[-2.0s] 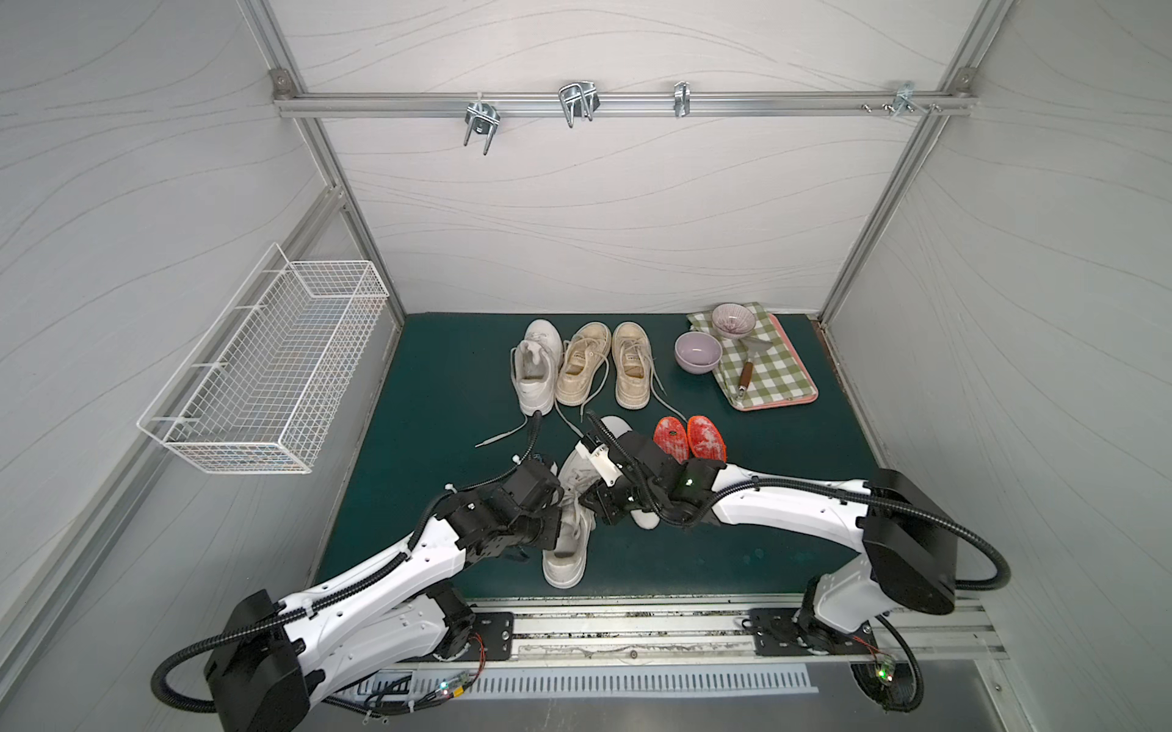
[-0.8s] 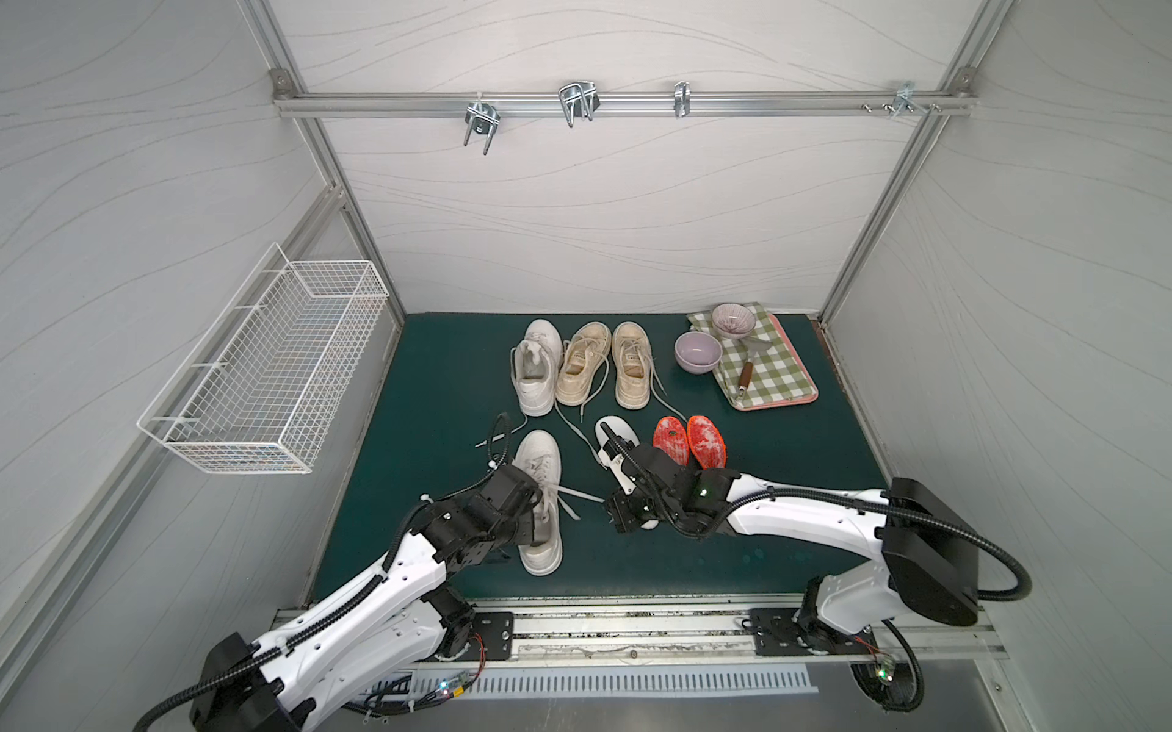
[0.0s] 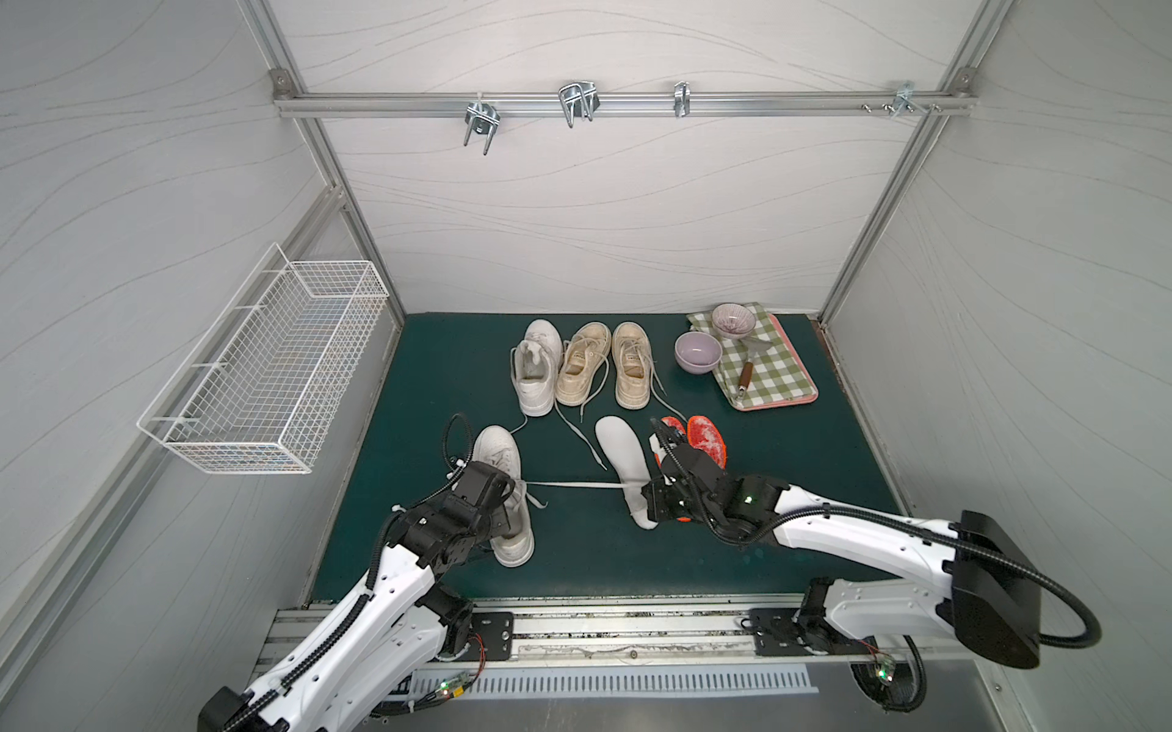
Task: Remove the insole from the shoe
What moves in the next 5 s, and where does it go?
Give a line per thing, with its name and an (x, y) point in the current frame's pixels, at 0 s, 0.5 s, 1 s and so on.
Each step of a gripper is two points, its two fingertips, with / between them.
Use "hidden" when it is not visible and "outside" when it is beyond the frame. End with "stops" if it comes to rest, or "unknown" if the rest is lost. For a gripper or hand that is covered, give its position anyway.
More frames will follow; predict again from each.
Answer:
white lace-up sneaker: (504, 496) (529, 494) (559, 505) (562, 507) (564, 509) (564, 510) (565, 511) (557, 506) (547, 500) stops
white insole: (504, 498) (529, 496) (559, 507) (562, 509) (564, 511) (564, 512) (565, 512) (557, 508) (547, 502) stops
left gripper: (507, 522)/(500, 525) (524, 518)/(516, 522) (542, 525)/(535, 529) (544, 528)/(537, 532) (546, 531)/(539, 534) (547, 531)/(540, 534) (548, 531)/(540, 534) (544, 529)/(537, 533) (538, 527)/(530, 530) stops
right gripper: (646, 485)/(648, 490) (632, 483)/(635, 492) (595, 505)/(603, 520) (590, 507)/(598, 521) (585, 509)/(594, 522) (583, 510)/(590, 523) (588, 499)/(593, 507) (621, 478)/(624, 485) (652, 462)/(654, 470) (672, 455)/(675, 465) (637, 493)/(646, 511)

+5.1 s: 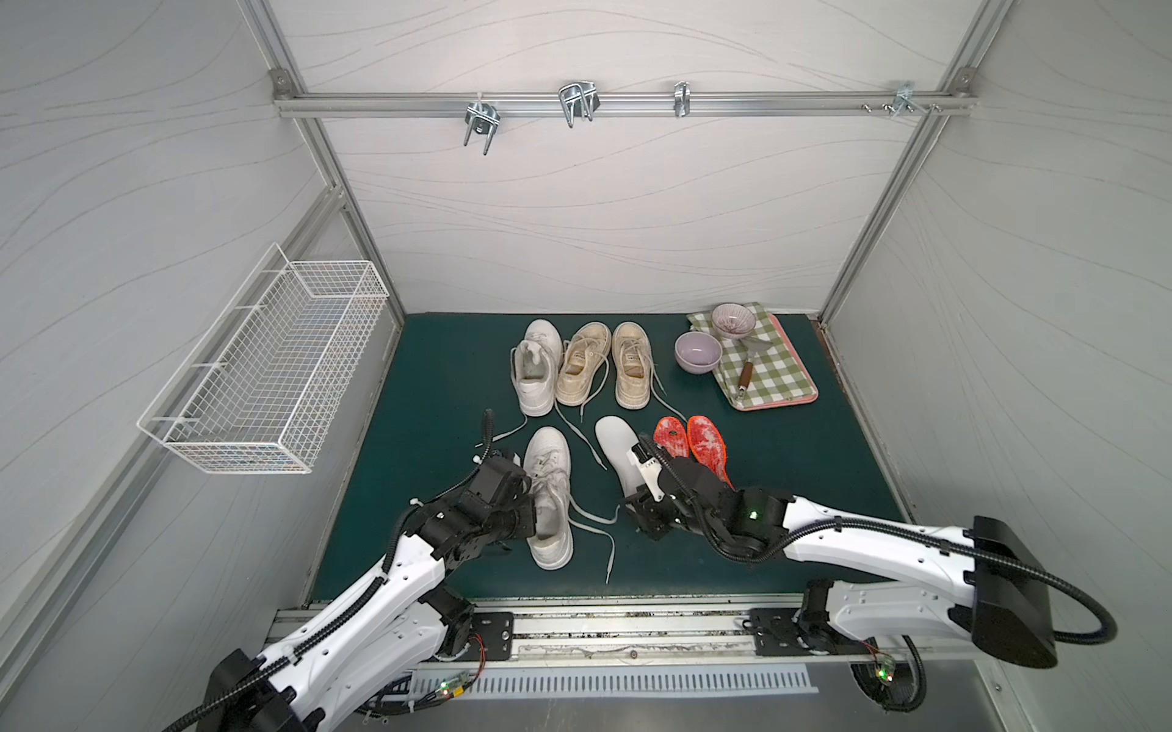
white lace-up sneaker: (548, 498) (575, 505) stops
white insole: (548, 500) (575, 507) stops
left gripper: (537, 523)/(529, 527) (559, 523)/(551, 527) stops
right gripper: (628, 501)/(639, 522) (606, 490)/(617, 509) (581, 492)/(592, 507) (570, 492)/(581, 506) (572, 488)/(583, 502) (575, 485)/(583, 495) (583, 468)/(589, 476) (592, 453)/(597, 462) (575, 478)/(586, 492) (577, 481)/(584, 489) (584, 454)/(590, 459)

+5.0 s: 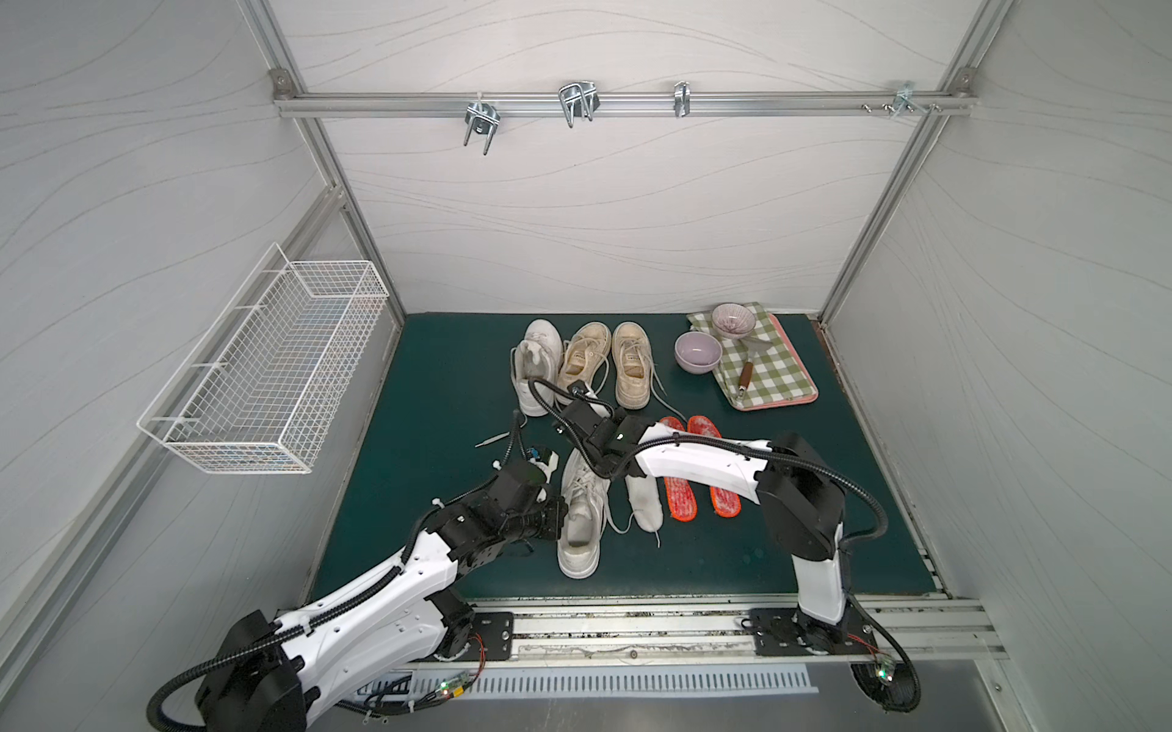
white lace-up sneaker: (582, 509) (577, 514) (555, 505) (566, 496) stops
white insole: (582, 511) (577, 516) (555, 507) (566, 498) stops
left gripper: (566, 525)/(559, 529) (559, 531)/(551, 534) (546, 529)/(538, 533) (562, 512)/(555, 518) (562, 507)/(554, 512) (559, 504)/(552, 509) (556, 500)/(548, 505) (560, 501)/(552, 507) stops
right gripper: (584, 454)/(590, 459) (586, 388)/(592, 392) (592, 450)/(603, 465) (579, 487)/(590, 501) (571, 487)/(582, 502) (572, 488)/(583, 503) (583, 489)/(592, 503) (578, 507)/(589, 520) (570, 505)/(581, 518) (566, 486)/(577, 500) (571, 487)/(581, 501)

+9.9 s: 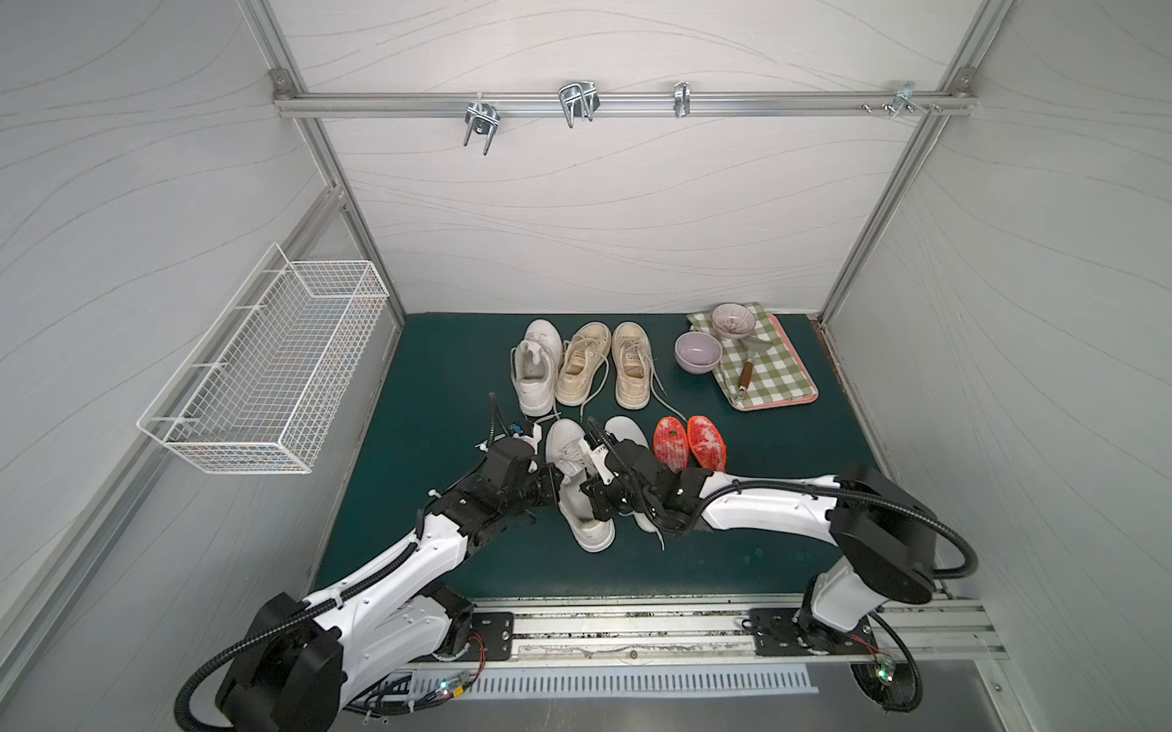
white lace-up sneaker: (579, 485) (580, 478) (586, 476) (582, 476) (539, 494) (501, 457) (485, 402) (487, 378) stops
white insole: (579, 485) (580, 479) (588, 478) (602, 469) (620, 465) (631, 473) (635, 482) (634, 490) (619, 488) (602, 478) (588, 482)
left gripper: (562, 487)/(555, 492) (566, 481)/(559, 487) (568, 481)/(560, 487) (562, 481)/(555, 487) (527, 500)/(519, 504) (491, 459)/(482, 462) (479, 397)/(470, 400) (485, 368)/(476, 370) (489, 356)/(474, 358) (501, 365)/(480, 371) (531, 407)/(507, 410)
right gripper: (584, 492)/(592, 503) (588, 492)/(593, 500) (597, 489)/(601, 494) (615, 484)/(619, 490) (634, 481)/(637, 486) (646, 487)/(648, 492) (649, 494)/(651, 499) (649, 499)/(651, 504) (632, 494)/(634, 499) (615, 481)/(617, 488) (599, 478)/(601, 486)

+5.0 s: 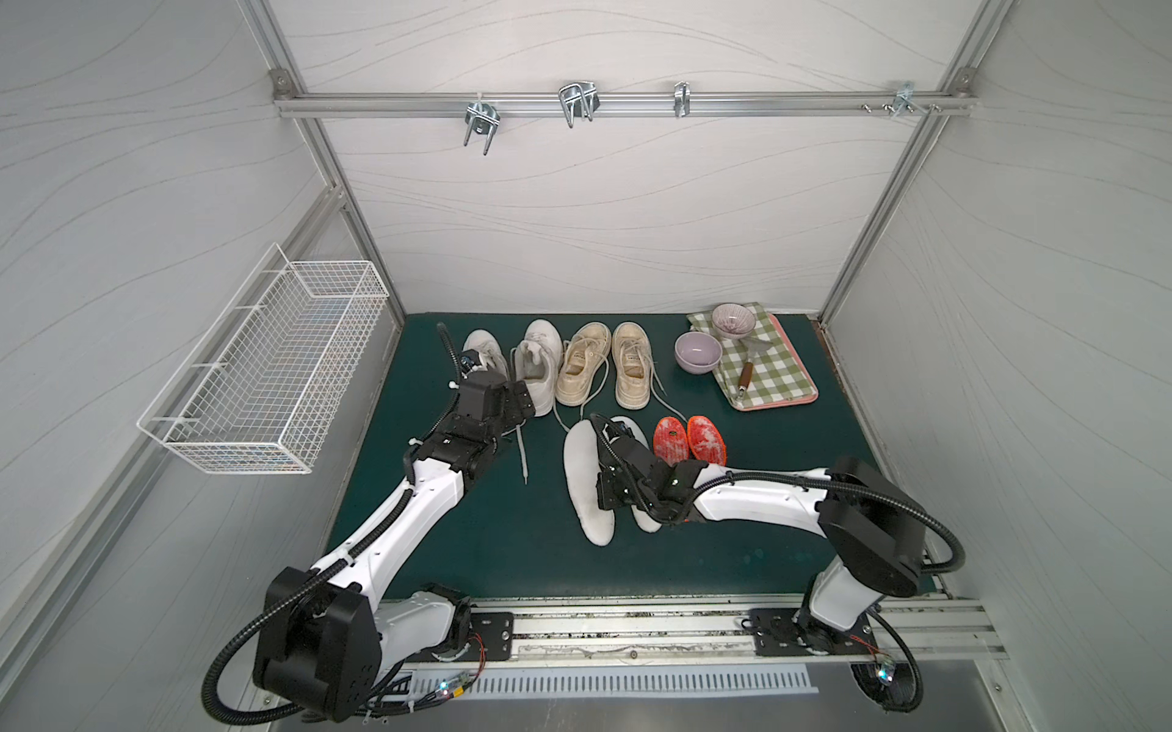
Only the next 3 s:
left gripper: (531, 406)/(507, 410) (526, 413)/(502, 417) (512, 419)/(486, 422) (472, 431)/(443, 436) (462, 430)/(438, 436) stops
right gripper: (599, 478)/(601, 485) (595, 476)/(601, 497) (609, 464)/(618, 488) (687, 422)/(691, 446) (735, 428)/(749, 438) (743, 425)/(765, 434) (745, 421)/(767, 430)

